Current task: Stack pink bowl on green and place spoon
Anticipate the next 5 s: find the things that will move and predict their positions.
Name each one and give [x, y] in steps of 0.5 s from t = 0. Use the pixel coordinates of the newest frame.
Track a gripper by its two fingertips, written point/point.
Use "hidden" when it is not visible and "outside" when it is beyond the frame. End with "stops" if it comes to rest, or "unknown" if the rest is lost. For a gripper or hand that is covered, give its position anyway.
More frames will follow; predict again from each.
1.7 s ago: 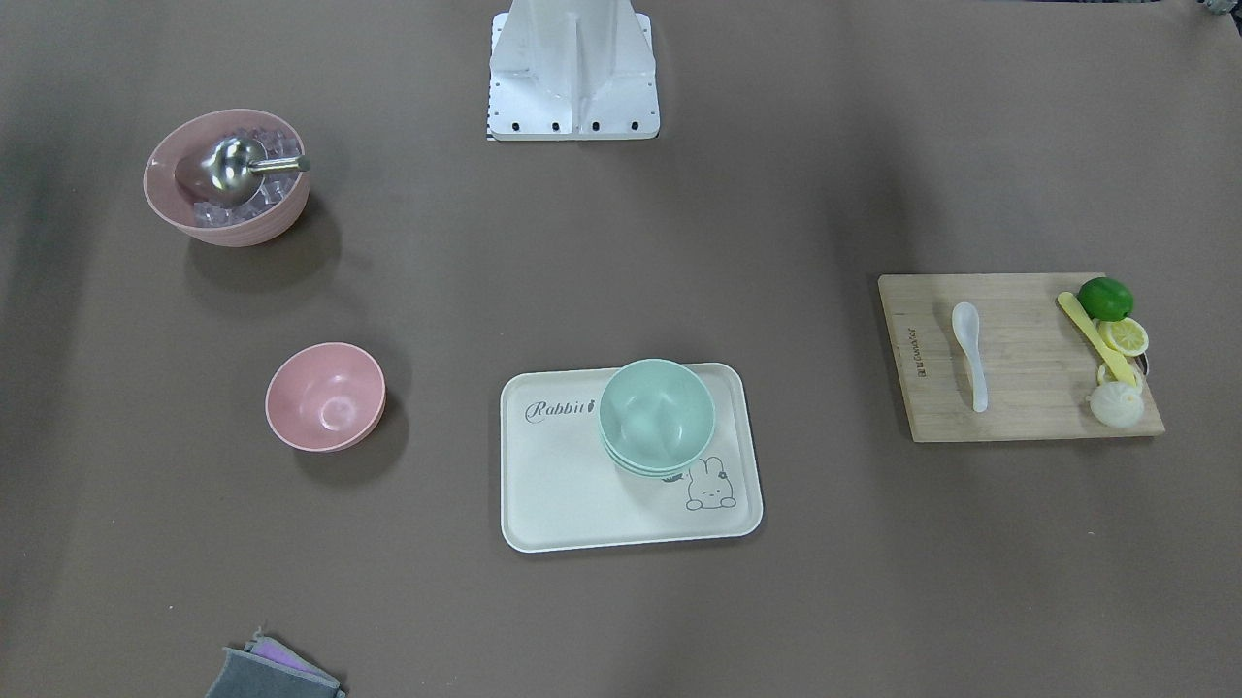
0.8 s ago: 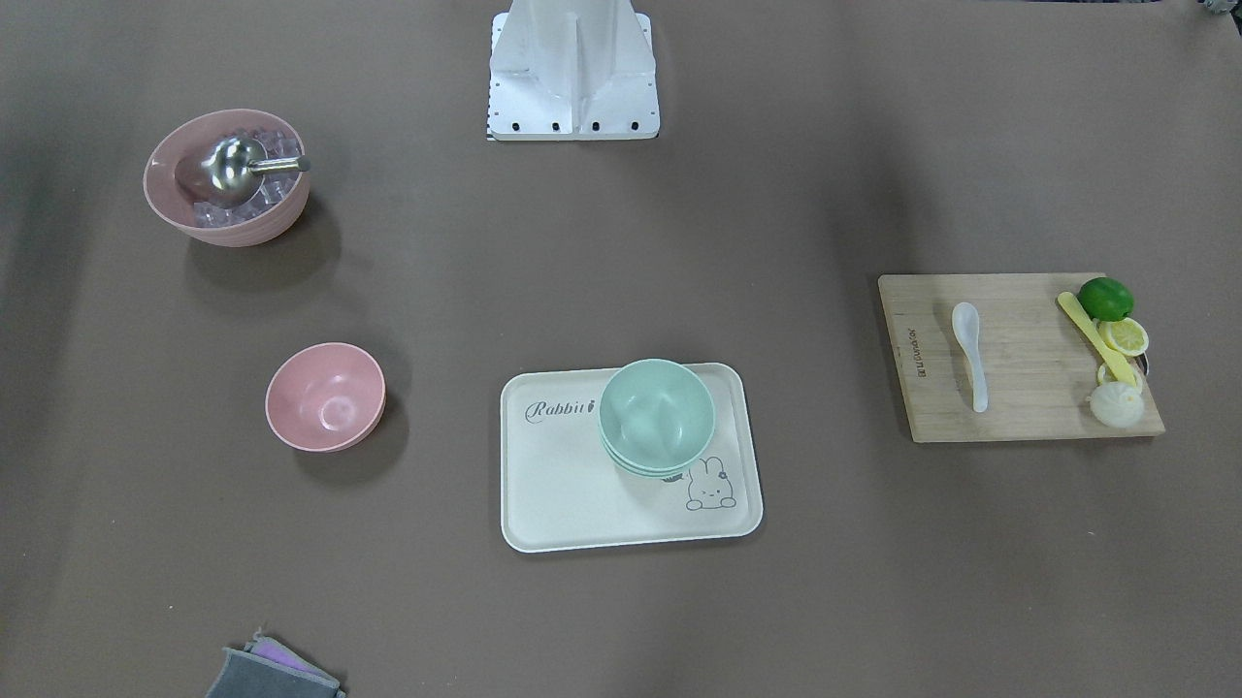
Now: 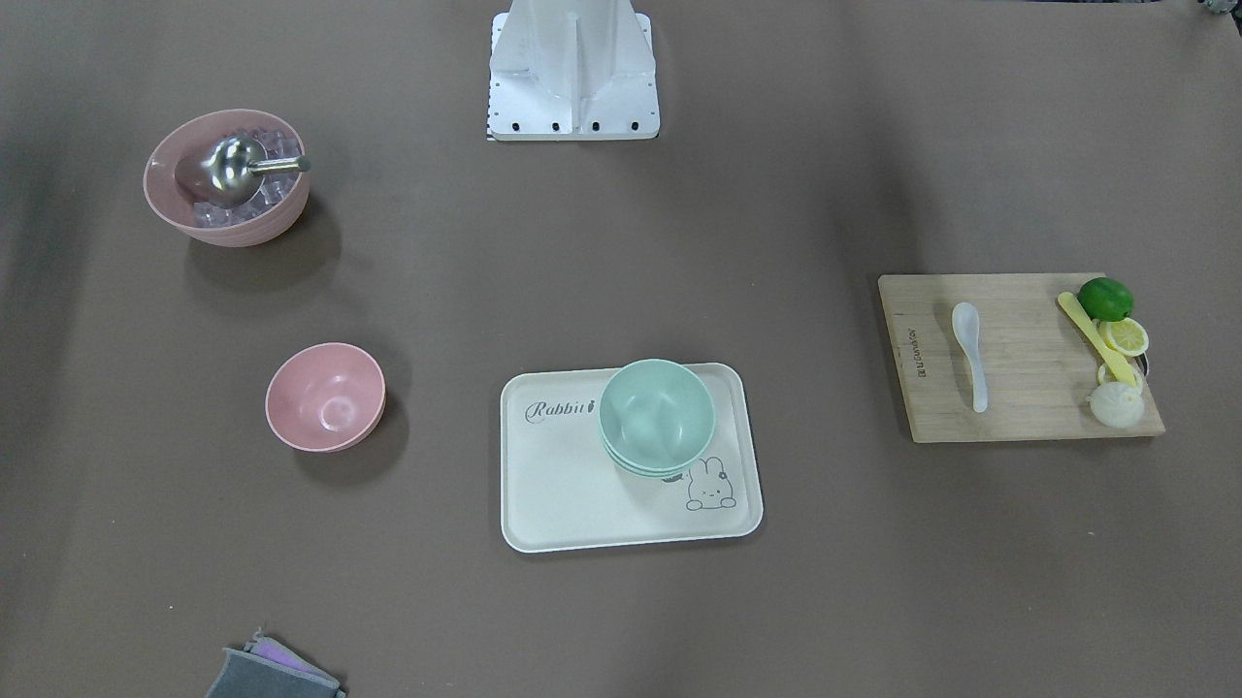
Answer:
robot's left gripper: outside outside outside outside outside outside outside outside outside outside/[1163, 343] [1182, 382]/[1108, 375]
robot's right gripper: outside outside outside outside outside outside outside outside outside outside [131, 414]/[48, 431]

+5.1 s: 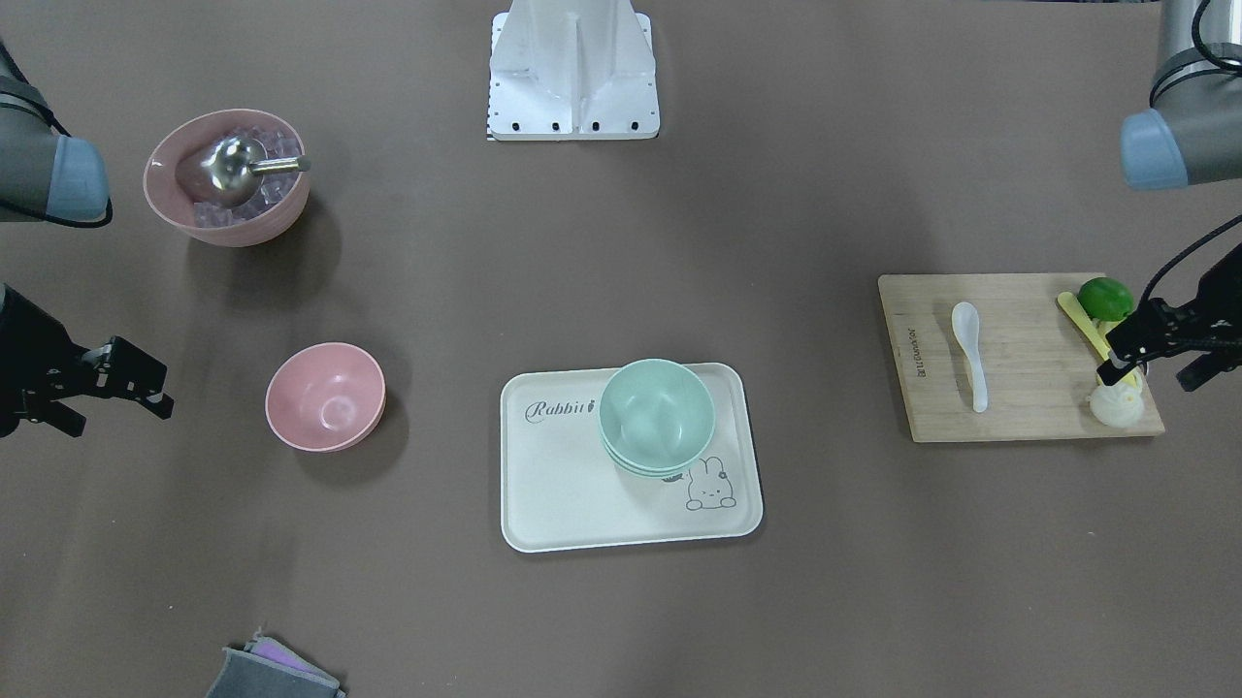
small pink bowl: [326, 397] [326, 397] [318, 401] [308, 405] [298, 409] [319, 410] [343, 409] [362, 405] [379, 401] stops
robot's left gripper: [1178, 385]/[1104, 379] [1172, 389]/[1098, 383] [1171, 390]/[1097, 383] [1170, 390]/[1096, 382] [1130, 389]/[1057, 380] [1068, 386]/[998, 379] [1021, 379]/[954, 374] [992, 380]/[947, 376] [990, 378]/[954, 374] [990, 373]/[957, 369] [977, 374]/[957, 371]
robot's right gripper: [166, 412]/[85, 428] [279, 397]/[204, 415] [305, 383]/[241, 399] [280, 399]/[266, 402] [245, 415]/[242, 416] [268, 418]/[265, 418] [297, 414]/[294, 414] [317, 407]/[314, 407] stops

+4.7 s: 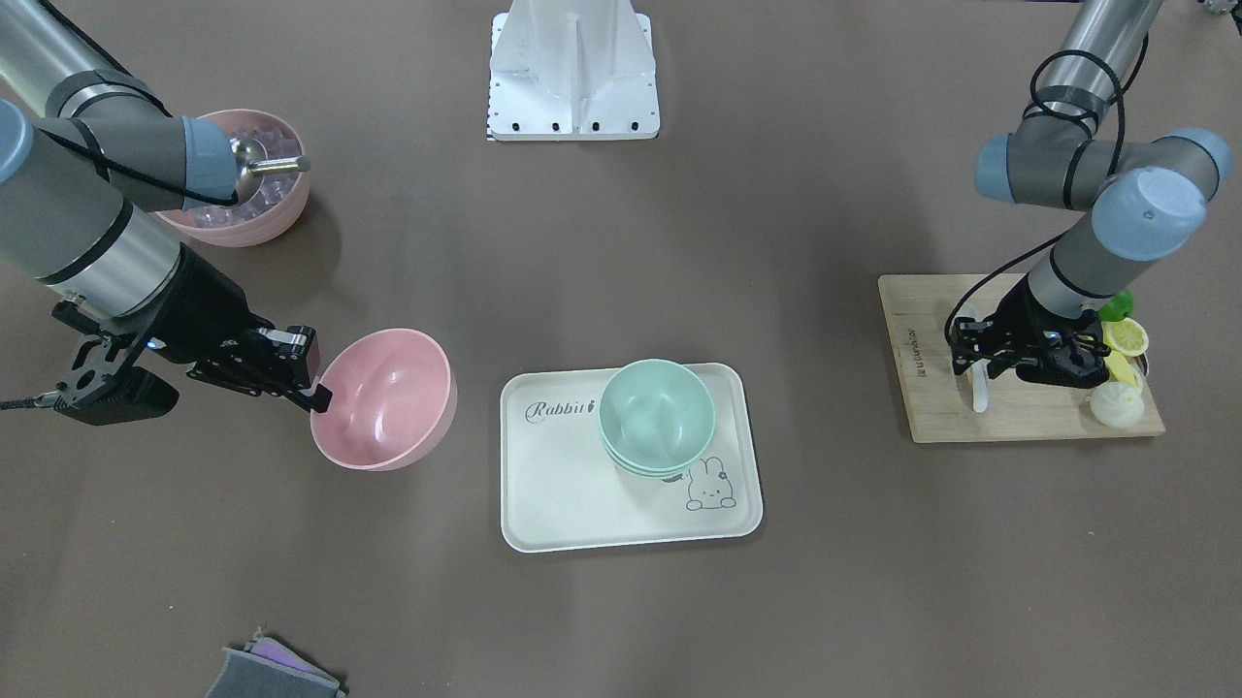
small pink bowl: [384, 399] [387, 396] [390, 392] [467, 395] [565, 399] [637, 399] [645, 390] [652, 382] [656, 387] [657, 396] [659, 405]
white spoon: [970, 351] [969, 348] [967, 346] [974, 343] [983, 341] [990, 339] [990, 339] [990, 339] [925, 347] [845, 358] [764, 368]
robot's left gripper: [985, 373]/[954, 369] [972, 374]/[961, 372] [968, 363]/[957, 362] [997, 363]/[984, 362] [999, 366]/[986, 364] [997, 368]/[984, 367] [996, 368]/[984, 367] [997, 368]/[984, 367] [997, 369]/[984, 367] [974, 370]/[962, 370] [807, 379]/[795, 378]
robot's right gripper: [326, 406]/[323, 406] [326, 406]/[323, 406] [334, 398]/[331, 399] [418, 383]/[415, 384] [551, 386]/[548, 386] [583, 404]/[580, 404] [595, 393]/[592, 393] [603, 383]/[600, 383] [613, 383]/[584, 385] [621, 379]/[555, 383] [563, 378]/[493, 384]

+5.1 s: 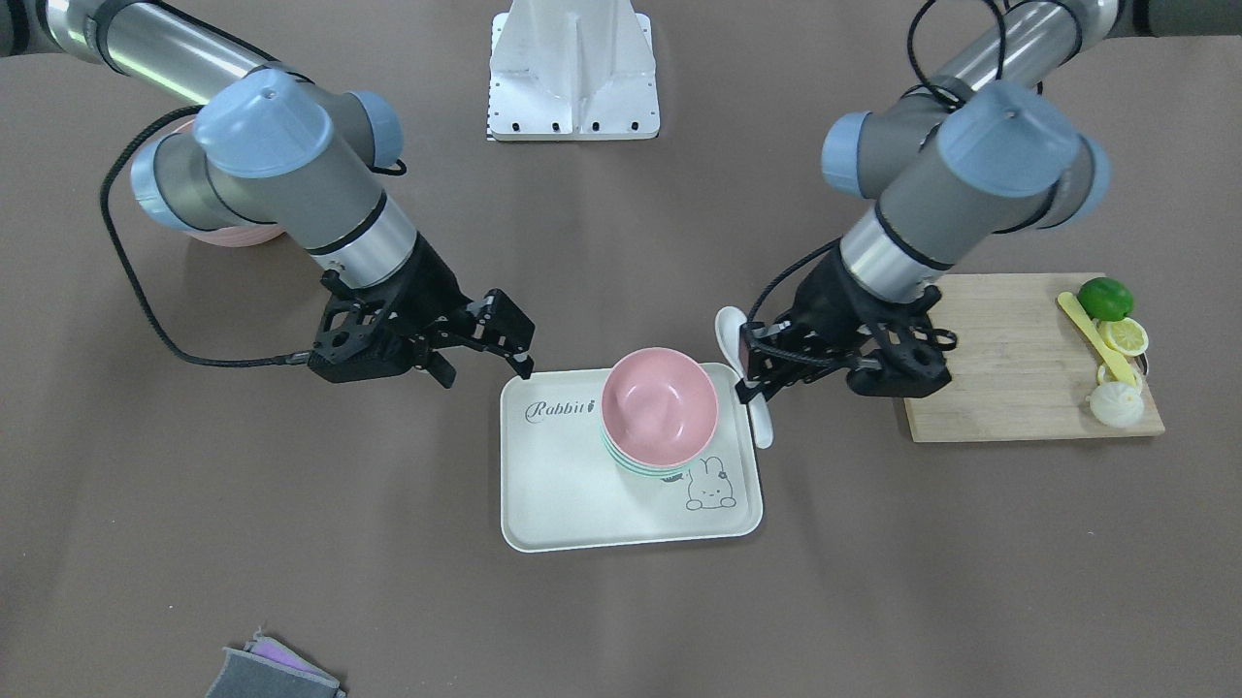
white spoon: [743, 370] [718, 393] [692, 415] [667, 437] stops
robot's left gripper: [760, 396]/[748, 395] [661, 438]/[648, 438] [668, 438]/[655, 438] [711, 415]/[652, 411] [865, 404]/[786, 389] [1117, 389]/[1029, 370] outside/[1172, 364] outside outside outside outside
robot's right gripper: [532, 377]/[462, 384] [440, 385]/[369, 397] [427, 386]/[355, 398] [416, 390]/[344, 401] [285, 384]/[203, 401] [21, 373]/outside outside outside outside outside outside

